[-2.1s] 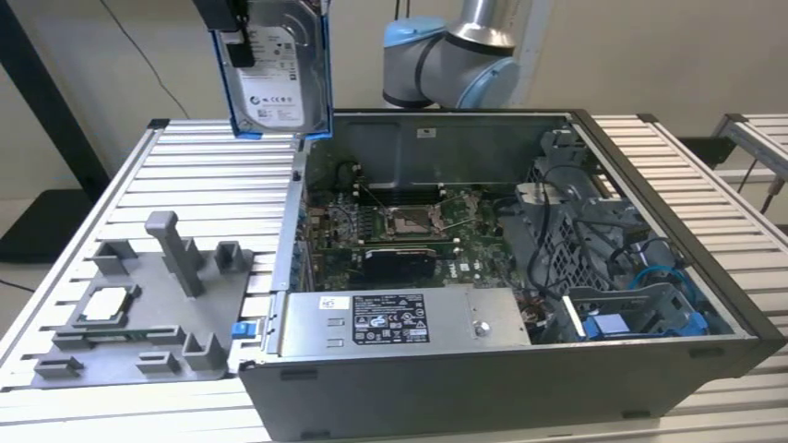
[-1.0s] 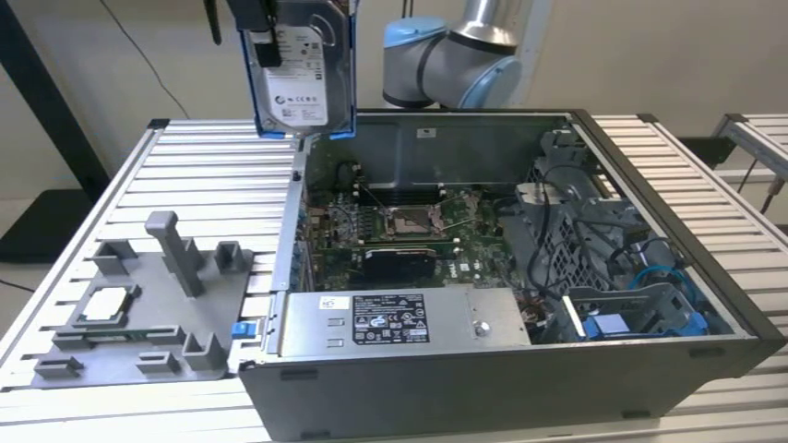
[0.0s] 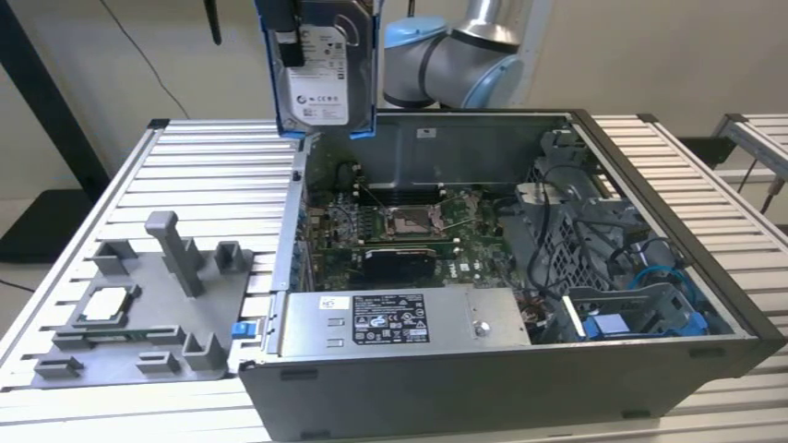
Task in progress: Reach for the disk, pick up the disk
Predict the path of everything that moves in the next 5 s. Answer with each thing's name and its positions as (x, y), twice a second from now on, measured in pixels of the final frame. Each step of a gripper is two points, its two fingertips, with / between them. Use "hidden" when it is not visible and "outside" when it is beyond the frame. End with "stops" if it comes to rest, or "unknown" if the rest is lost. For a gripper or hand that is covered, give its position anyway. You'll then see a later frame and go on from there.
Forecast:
hard disk in blue caddy: (324, 65) (335, 65) (346, 65) (356, 65) (366, 65) (376, 64) (387, 64) (398, 64) (409, 64) (417, 64) (422, 64)
gripper: (294, 61)/(294, 61) (305, 61)/(305, 61) (315, 61)/(315, 61) (325, 61)/(325, 61) (335, 61)/(335, 61) (345, 61)/(345, 61) (355, 61)/(355, 61) (365, 61)/(365, 61) (376, 61)/(376, 61) (386, 61)/(386, 61) (391, 61)/(391, 61)

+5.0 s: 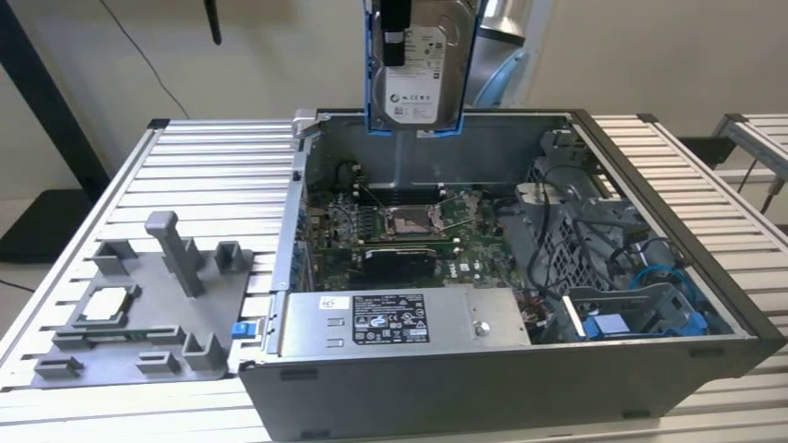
hard disk in blue caddy: (422, 64) (423, 64) (424, 64) (425, 64) (429, 64) (438, 64) (448, 64) (455, 64) (464, 64) (473, 64) (483, 64)
gripper: (391, 61)/(391, 61) (391, 61)/(391, 61) (392, 61)/(392, 61) (392, 61)/(392, 61) (395, 61)/(395, 61) (404, 60)/(404, 60) (414, 60)/(414, 60) (423, 60)/(423, 60) (432, 60)/(432, 60) (442, 60)/(442, 60) (451, 60)/(451, 60)

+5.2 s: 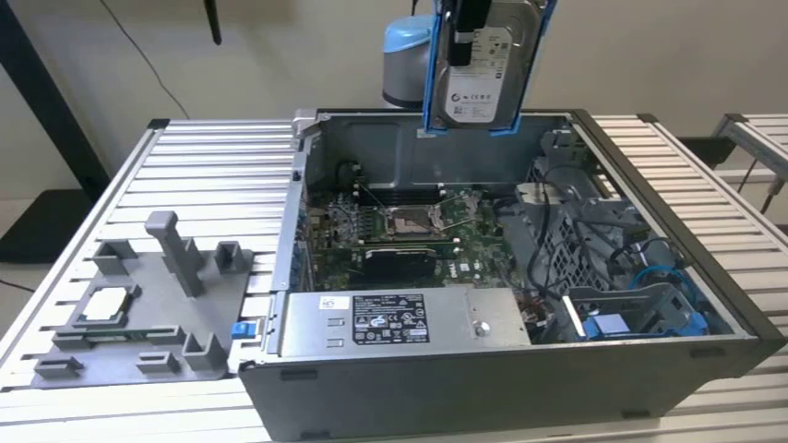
hard disk in blue caddy: (486, 64) (486, 64) (486, 64) (488, 66) (491, 69) (494, 73) (496, 76) (500, 81) (504, 86) (507, 92) (511, 98)
gripper: (454, 60)/(454, 60) (454, 60)/(454, 60) (454, 60)/(454, 60) (455, 62)/(455, 62) (457, 65)/(457, 65) (459, 69)/(459, 69) (461, 72)/(461, 72) (463, 77)/(463, 77) (466, 82)/(466, 82) (469, 87)/(469, 87) (472, 92)/(472, 92)

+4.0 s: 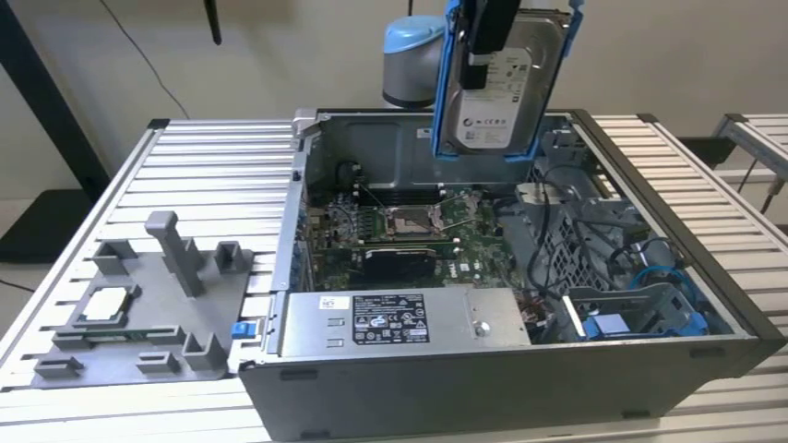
hard disk in blue caddy: (504, 86) (507, 92) (511, 98) (515, 104) (519, 109) (523, 115) (526, 121) (530, 126) (534, 131) (537, 136) (540, 138)
gripper: (466, 82)/(466, 82) (469, 87)/(469, 87) (472, 92)/(472, 92) (475, 99)/(475, 99) (478, 105)/(478, 105) (481, 111)/(481, 111) (484, 116)/(484, 116) (487, 122)/(487, 122) (489, 127)/(489, 127) (492, 132)/(492, 132) (493, 135)/(493, 135)

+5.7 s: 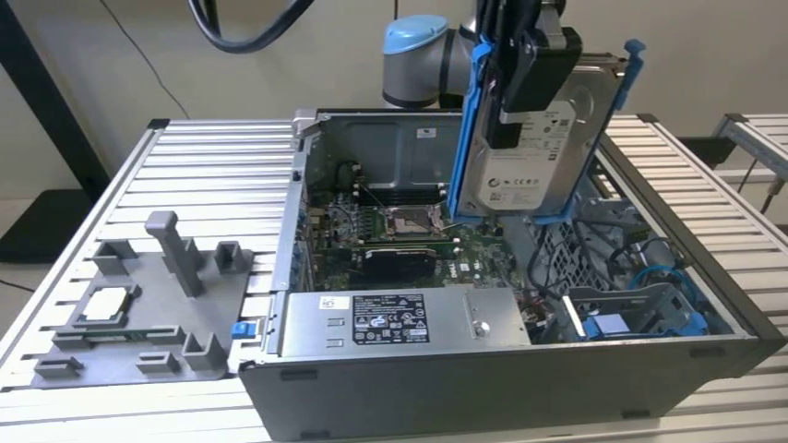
hard disk in blue caddy: (542, 141) (543, 142) (544, 143) (547, 145) (558, 149) (570, 153) (581, 158) (589, 161) (597, 165) (607, 170) (619, 175)
gripper: (494, 138)/(494, 138) (495, 139)/(495, 139) (495, 139)/(495, 139) (497, 140)/(497, 140) (507, 144)/(507, 144) (518, 149)/(518, 149) (530, 154)/(530, 154) (539, 159)/(539, 159) (547, 162)/(547, 162) (555, 166)/(555, 166) (565, 170)/(565, 170)

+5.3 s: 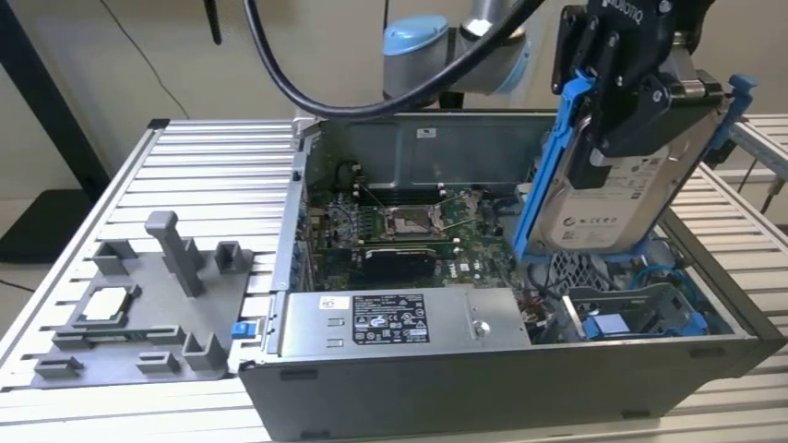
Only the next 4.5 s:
hard disk in blue caddy: (627, 178) (642, 187) (657, 196) (672, 205) (683, 212) (687, 216) (692, 220) (697, 223) (705, 227) (713, 230)
gripper: (572, 174)/(572, 174) (588, 188)/(588, 188) (605, 197)/(605, 197) (620, 202)/(620, 202) (633, 206)/(633, 206) (642, 210)/(642, 210) (646, 215)/(646, 215) (648, 221)/(648, 221) (654, 225)/(654, 225) (665, 228)/(665, 228)

